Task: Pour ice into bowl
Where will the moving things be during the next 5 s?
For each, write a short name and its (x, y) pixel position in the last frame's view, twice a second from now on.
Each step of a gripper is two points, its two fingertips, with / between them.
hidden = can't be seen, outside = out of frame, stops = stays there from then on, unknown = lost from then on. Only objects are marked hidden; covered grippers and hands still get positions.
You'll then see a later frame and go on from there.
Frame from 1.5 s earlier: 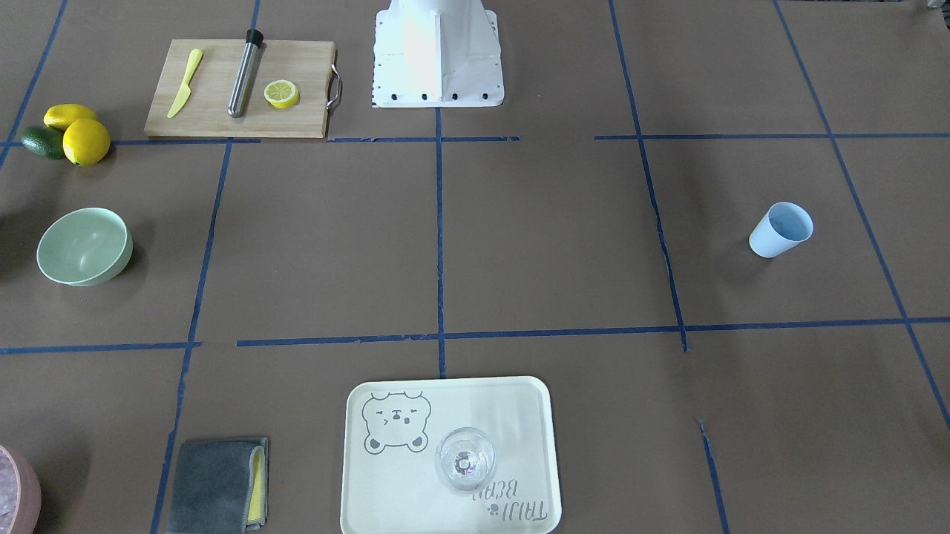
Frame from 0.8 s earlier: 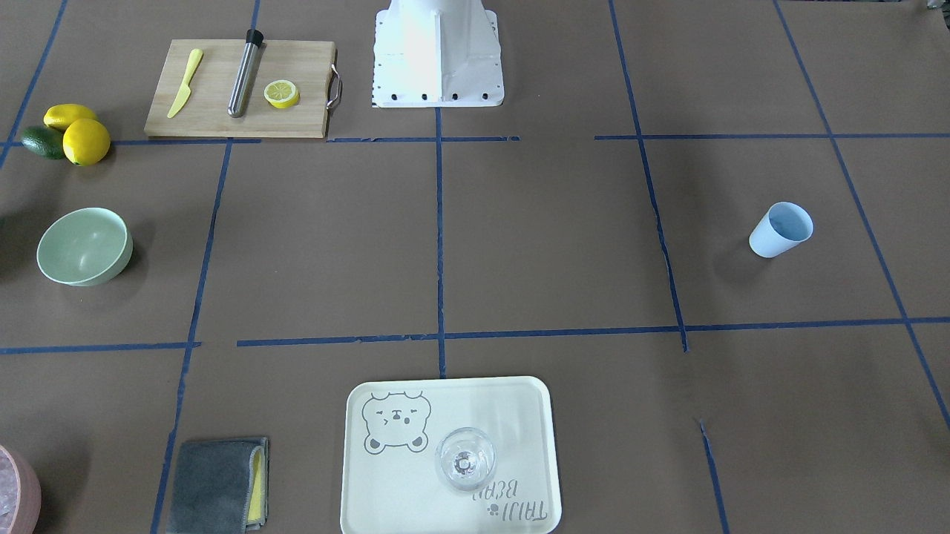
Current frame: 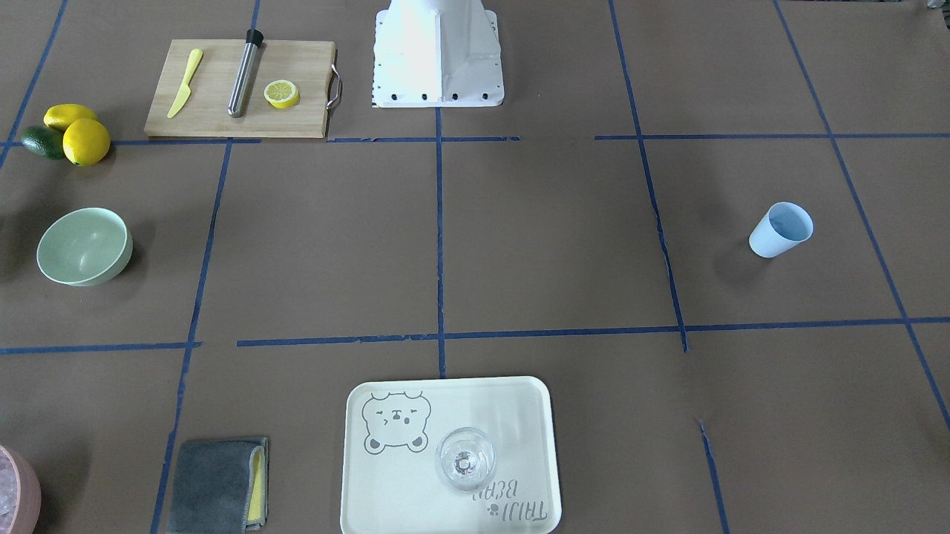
green bowl: (85, 246) (85, 246) (85, 246) (85, 246) (94, 241) (111, 235) (217, 230) (320, 223) (386, 212) (404, 206) (419, 201)
robot's left gripper: outside/(949, 194) outside/(923, 180) outside/(924, 159) outside/(924, 159) outside/(909, 161) (909, 176)/(847, 173) (862, 178)/(808, 179) (821, 199)/(773, 204) (796, 219)/(750, 224) (794, 233)/(748, 239) (797, 236)/(752, 242)
robot's right gripper: outside (4, 246)/outside (56, 246)/(10, 250) (73, 247)/(30, 250) (70, 252)/(67, 253) (84, 244)/(82, 245) (170, 237)/(168, 237) (293, 229)/(291, 229) (356, 216)/(354, 216) (369, 213)/(366, 213) (390, 206)/(387, 206)

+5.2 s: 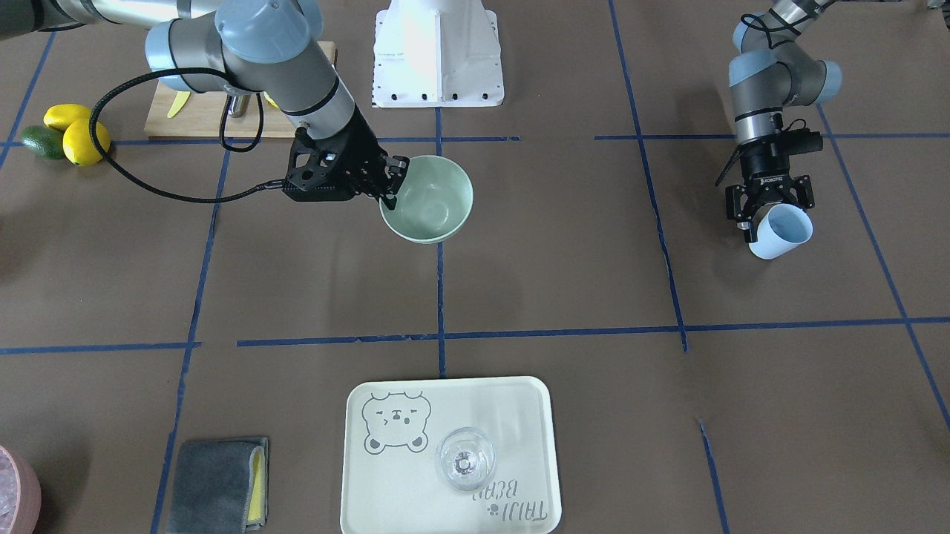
green bowl: (426, 199) (484, 214) (534, 227) (542, 228) (550, 230) stops
light blue cup: (781, 230) (790, 229) (796, 228) (792, 227) (787, 226) (752, 222) (704, 217) (655, 212) (636, 199) (631, 194) (630, 192)
robot's left gripper: (793, 238)/(750, 244) (798, 242)/(763, 246) (811, 239)/(772, 243) (828, 242)/(784, 247) (818, 236)/(770, 242) (762, 241)/(715, 249) (691, 230)/(650, 241) (673, 208)/(642, 225) (649, 192)/(635, 211) (642, 186)/(644, 205) (637, 187)/(647, 203)
robot's right gripper: (400, 203)/(398, 203) (447, 214)/(444, 214) (502, 234)/(500, 233) (526, 232)/(511, 232) (524, 218)/(471, 218) (446, 225)/(392, 226) (433, 229)/(379, 231) (429, 231)/(375, 233) stops

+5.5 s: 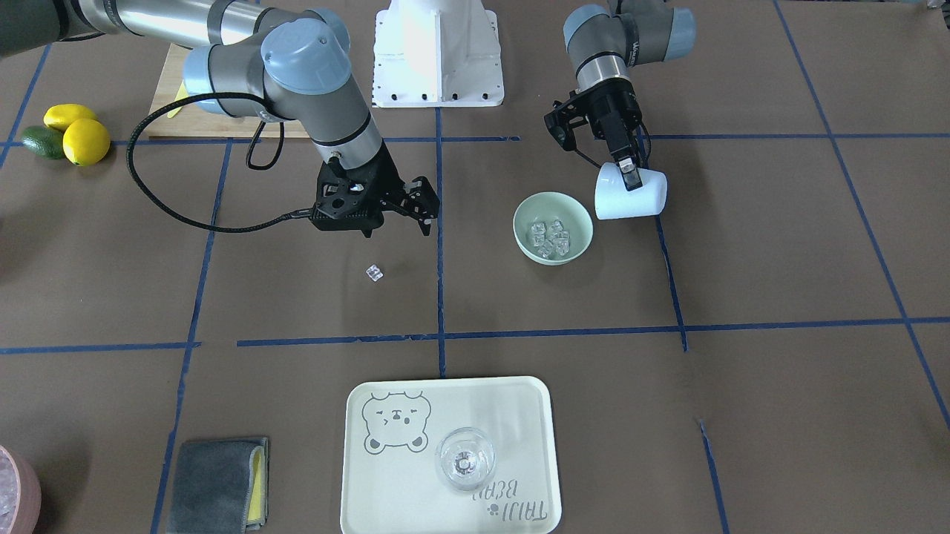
green bowl: (552, 230) (552, 230) (552, 230) (552, 230) (552, 230) (552, 230) (552, 230) (552, 230) (555, 228) (566, 221) (530, 217)
light blue cup: (629, 191) (622, 185) (614, 179) (606, 173) (652, 178) (703, 185) (747, 193) (782, 202) (809, 212) (820, 223) (811, 224)
pile of ice cubes: (549, 239) (549, 239) (549, 239) (549, 239) (549, 239) (549, 239) (549, 239) (549, 239) (552, 236) (562, 229) (528, 224)
robot's left gripper: (635, 188)/(646, 203) (636, 185)/(645, 201) (636, 176)/(632, 195) (623, 177)/(609, 190) (651, 175)/(618, 181) (715, 189)/(673, 193) (791, 206)/(746, 209) (814, 209)/(768, 215) (822, 221)/(779, 228) (830, 232)/(791, 240) (830, 234)/(794, 242)
robot's right gripper: (425, 231)/(372, 233) (426, 231)/(374, 233) (429, 229)/(376, 232) (431, 229)/(378, 231) (435, 227)/(382, 230) (462, 222)/(409, 224) (506, 224)/(454, 226) (544, 229)/(494, 231) (542, 232)/(509, 234) (530, 230)/(528, 230) (498, 222)/(496, 222)

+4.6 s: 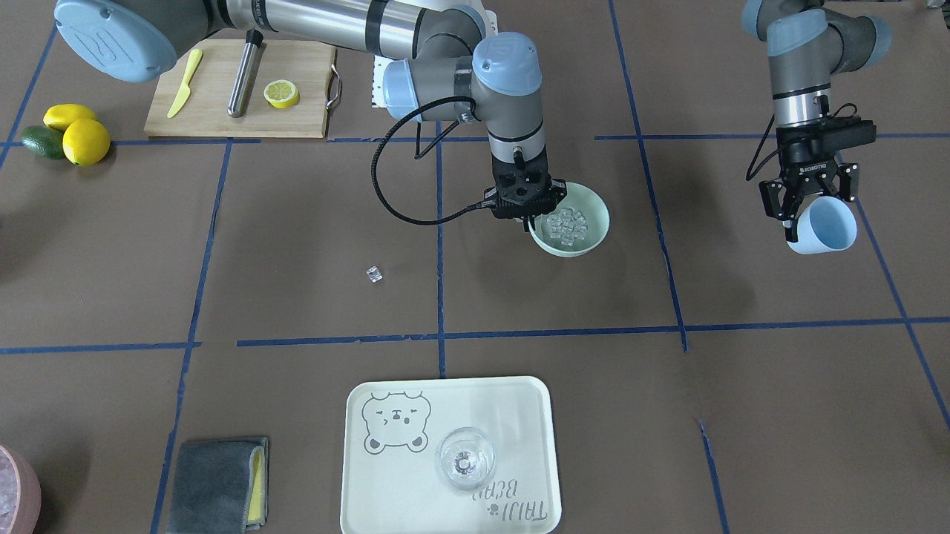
green bowl: (568, 220) (518, 216) (475, 214) (437, 213) (397, 209) (348, 204) (280, 207) (207, 213) (139, 223) (99, 236) (89, 236)
light blue cup: (822, 225) (808, 224) (797, 225) (789, 230) (779, 234) stops
pile of ice cubes: (564, 227) (518, 223) (478, 222) (443, 220) (405, 216) (358, 212) (293, 214) (223, 219) (156, 228) (114, 240) (104, 240)
robot's left gripper: (834, 233)/(795, 241) (821, 233)/(787, 240) (804, 234)/(772, 242) (792, 243)/(759, 251) (796, 238)/(754, 248) (813, 223)/(767, 232) (845, 203)/(790, 212) (884, 215)/(818, 223) (903, 226)/(832, 231) (911, 233)/(840, 240) outside/(878, 245)
robot's right gripper: (530, 228)/(527, 228) (484, 221)/(481, 221) (425, 223)/(422, 223) (384, 221)/(382, 221) (366, 222)/(364, 222) (311, 211)/(309, 212) (247, 206)/(245, 206) (143, 220)/(140, 220) (84, 238)/(81, 238) (64, 239)/(37, 243) outside

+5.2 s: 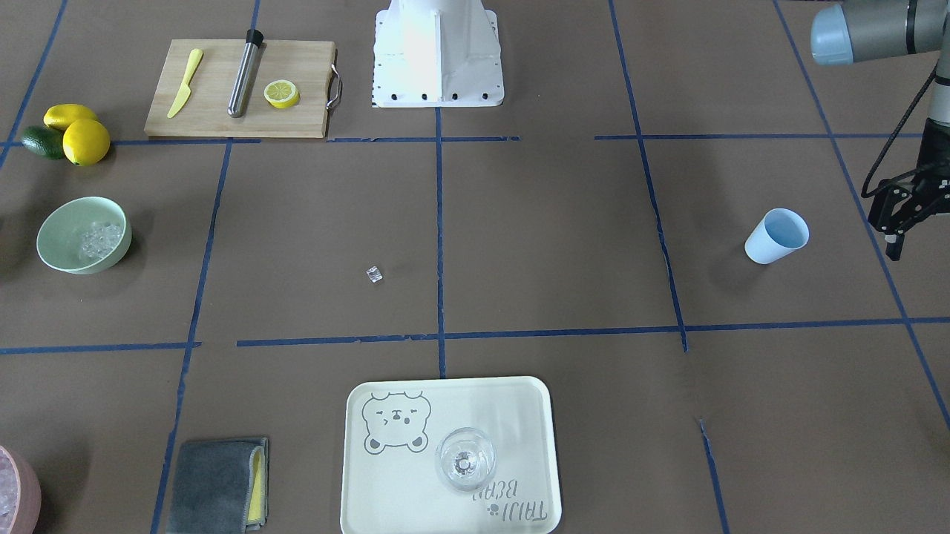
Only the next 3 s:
robot's left gripper: outside/(895, 255) outside/(940, 240) outside outside stops

